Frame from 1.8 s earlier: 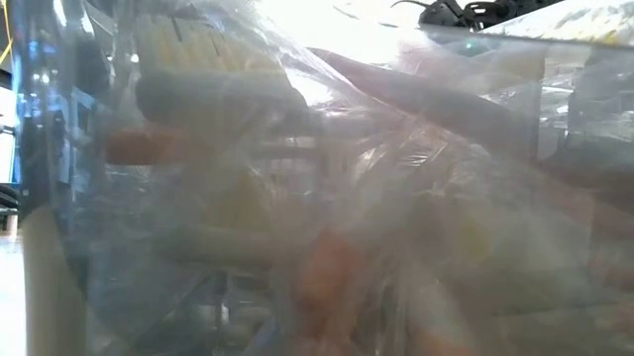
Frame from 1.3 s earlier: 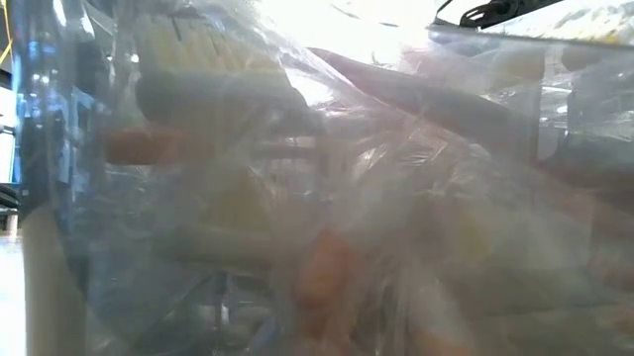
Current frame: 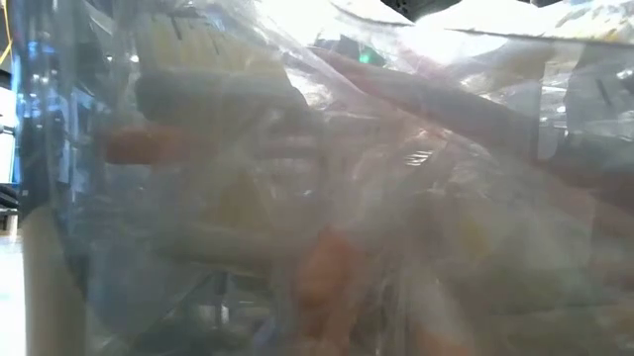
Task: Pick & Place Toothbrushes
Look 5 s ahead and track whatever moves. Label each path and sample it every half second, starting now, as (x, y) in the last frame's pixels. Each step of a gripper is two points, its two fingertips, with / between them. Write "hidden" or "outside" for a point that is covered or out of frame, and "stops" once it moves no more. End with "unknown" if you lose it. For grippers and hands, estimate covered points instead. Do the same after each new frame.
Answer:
translucent bin of wrapped toothbrushes: (325, 184) (325, 184) (325, 184) (329, 185) (344, 189) (353, 192) stops
robot's left gripper: (265, 88)/(274, 69) (268, 78)/(275, 51) (267, 67)/(272, 37) stops
robot's right gripper: (364, 170)/(364, 167) (364, 196)/(363, 187) (371, 204)/(371, 193) (374, 206)/(375, 197) (375, 206)/(377, 197) (372, 201)/(372, 190) (394, 198)/(394, 189) (390, 196)/(391, 186) (395, 196)/(398, 187) (398, 197)/(401, 193) (395, 192)/(395, 191)

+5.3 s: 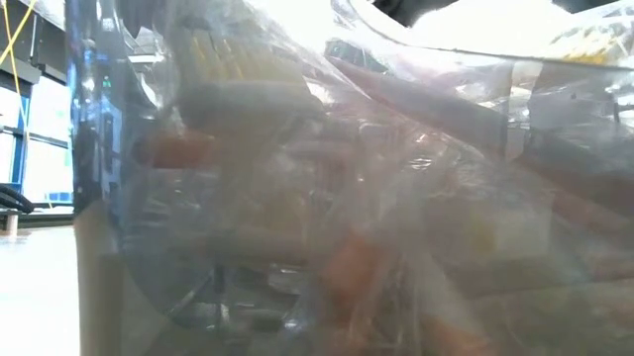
robot's left gripper: (267, 70)/(272, 40) (267, 70)/(272, 40) (267, 71)/(272, 43) (267, 74)/(273, 47) (267, 74)/(273, 48) (267, 74)/(273, 48) (267, 74)/(273, 48) (267, 74)/(273, 48) (267, 74)/(273, 48) (269, 71)/(272, 58) (284, 18)/(284, 18)
robot's right gripper: (387, 159)/(387, 158) (394, 132)/(395, 132) (418, 163)/(418, 163) (436, 182)/(436, 182) (441, 186)/(444, 186) (437, 184)/(447, 184) (434, 154)/(441, 155) (414, 96)/(417, 100) (404, 74)/(404, 74) (402, 62)/(402, 62) (391, 7)/(391, 7)

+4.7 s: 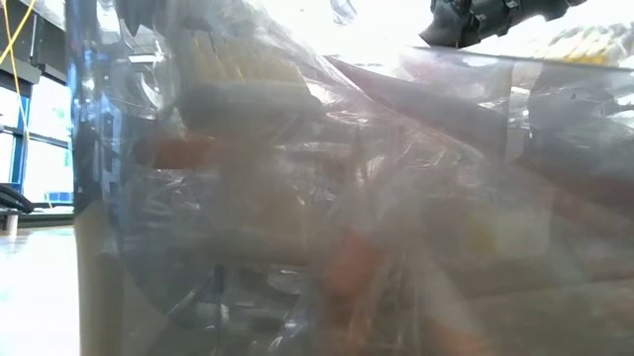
robot's left gripper: (270, 67)/(271, 63) (282, 4)/(282, 4) outside (269, 4)/(269, 4) (252, 2)/(252, 2) outside outside (171, 13)/(170, 13) (140, 0)/(139, 0) (132, 12)/(132, 12) (133, 16)/(133, 15)
robot's right gripper: (401, 53)/(401, 53) outside (389, 2)/(389, 2) outside outside outside outside outside outside outside outside

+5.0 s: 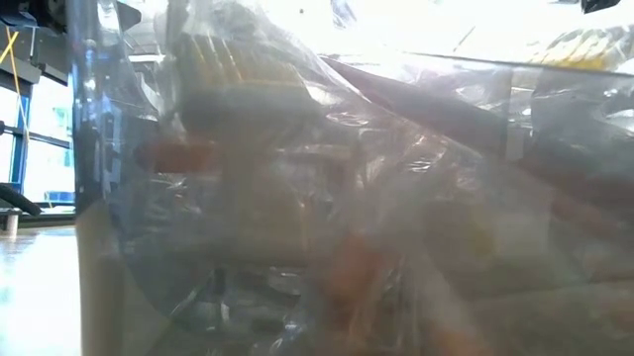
robot's left gripper: (133, 16)/(133, 15) (133, 20)/(133, 19) (133, 20)/(133, 20) (132, 24)/(132, 24) (131, 29)/(131, 29) (138, 62)/(137, 62) (136, 61)/(136, 60) (125, 84)/(125, 84) (136, 100)/(136, 100) stops
robot's right gripper: outside outside (503, 47)/(503, 47) (498, 88)/(498, 88) stops

